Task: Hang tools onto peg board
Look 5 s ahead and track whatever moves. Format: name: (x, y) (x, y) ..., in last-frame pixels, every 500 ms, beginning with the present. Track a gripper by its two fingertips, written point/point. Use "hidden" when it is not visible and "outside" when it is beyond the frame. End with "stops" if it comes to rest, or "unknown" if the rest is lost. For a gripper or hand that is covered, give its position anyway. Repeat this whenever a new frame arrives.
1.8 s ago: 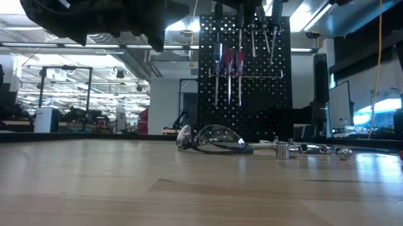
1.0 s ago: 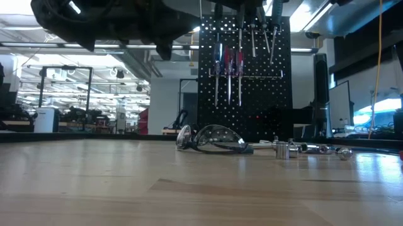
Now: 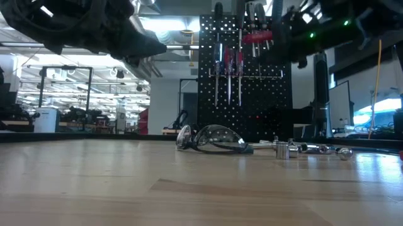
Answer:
small red T-handle hex key: (258, 49) (256, 68) (256, 71) (255, 74) (256, 76) (257, 79) stops
robot's right gripper: (258, 58)/(258, 58) (257, 76)/(257, 76) (258, 82)/(258, 82) (256, 79)/(256, 79) (256, 82)/(256, 82) (259, 85)/(259, 85) (257, 86)/(262, 88) (258, 74)/(262, 77) (261, 53)/(261, 61) (328, 48)/(321, 61) outside

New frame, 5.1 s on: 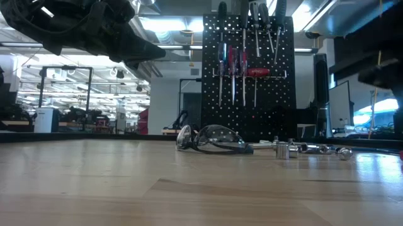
large red T-handle hex key: (402, 155) (398, 155) (394, 154) (380, 149) (339, 124) (280, 81) (229, 43) (218, 28) (212, 29) stops
robot's left gripper: (165, 55)/(165, 54) (165, 55)/(165, 55) (165, 55)/(165, 55) (165, 55)/(165, 55) (165, 55)/(165, 55) (168, 45)/(168, 45) (179, 23)/(177, 15) (190, 11)/outside (202, 16)/(208, 5) (207, 19)/(212, 10) (208, 15)/(210, 12)
robot's right gripper: outside outside outside outside (363, 130)/(363, 130) (266, 51)/(266, 51) (226, 41)/(226, 41) (217, 29)/(217, 29) (213, 31)/(213, 31) (212, 29)/(212, 29) (210, 28)/(210, 29)

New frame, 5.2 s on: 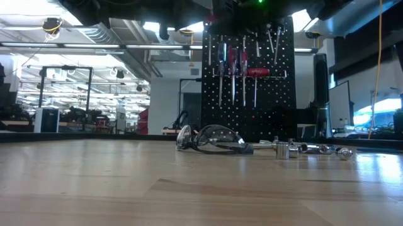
large red T-handle hex key: (210, 30) (211, 26) (211, 21) (212, 19) (212, 19) (211, 20) (211, 20) (245, 32) (255, 48) (258, 65) (260, 78)
robot's left gripper: (208, 15)/(210, 13) (205, 2)/outside (202, 1)/outside (202, 4)/(203, 1) (202, 4)/(203, 1) (202, 4)/(203, 2) (200, 7)/outside (163, 29)/(166, 23) (144, 73)/(146, 70) stops
robot's right gripper: (209, 28)/(209, 28) (206, 29)/(213, 33) (204, 45)/(214, 49) (204, 40)/(212, 42) (202, 41)/(207, 42) (204, 41)/(205, 42) (209, 43)/(209, 43) (250, 53)/(251, 53) (261, 77)/(261, 77) (263, 90)/(263, 90) (263, 94)/(263, 94)

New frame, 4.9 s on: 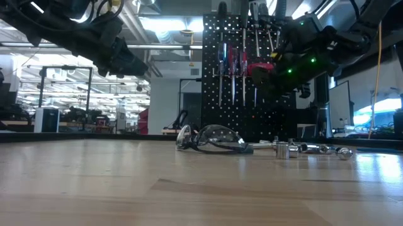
robot's left gripper: (144, 74)/(147, 70) (144, 74)/(147, 70) (144, 73)/(147, 70) (144, 73)/(147, 70) (144, 73)/(147, 70) (143, 76)/(146, 72) (143, 76)/(146, 72) (145, 74)/(146, 70) (154, 80)/(153, 76) (156, 89)/(154, 88) (156, 89)/(154, 88)
robot's right gripper: (263, 93)/(263, 93) (260, 91)/(260, 92) (261, 97)/(261, 97) (262, 97)/(262, 97) (259, 98)/(266, 99) (261, 91)/(268, 92) (252, 84)/(258, 86) (258, 84)/(261, 88) (264, 62)/(267, 68) (264, 68)/(267, 71) (266, 74)/(270, 76)

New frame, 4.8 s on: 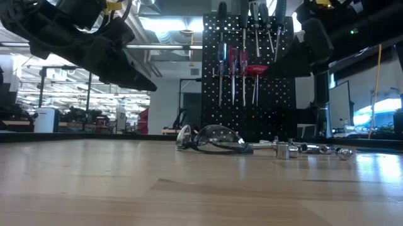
blue T-handle hex key: (379, 151) (379, 151) (379, 151) (379, 151) (379, 151) (380, 151) (381, 151) (366, 133) (343, 110) (320, 85) (307, 74)
robot's right gripper: (265, 71)/(268, 73) (279, 68)/(283, 73) (373, 103)/(382, 105) (402, 149)/outside (397, 151)/outside (395, 150)/(399, 150) (384, 149)/(384, 149) (356, 129)/(356, 129) (325, 101)/(325, 101) (307, 72)/(307, 72) (306, 57)/(306, 57)

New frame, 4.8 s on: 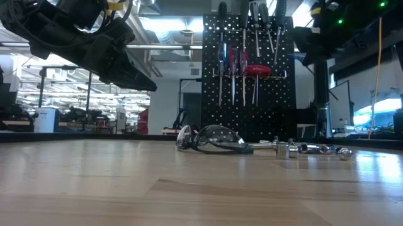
blue T-handle hex key: (310, 73) (302, 75) (294, 77) (292, 74) (290, 72) (293, 78) (283, 78) (276, 80) (270, 83) (244, 107) hidden
robot's right gripper: (306, 59)/(306, 59) (299, 61)/(299, 61) (293, 67)/(293, 67) (300, 55)/(300, 55) (290, 61)/(290, 61) (293, 68)/(293, 68) (287, 71)/(287, 71) (287, 71)/(287, 71) (287, 73)/(287, 73) (289, 73)/(289, 73) (267, 77)/(267, 77)

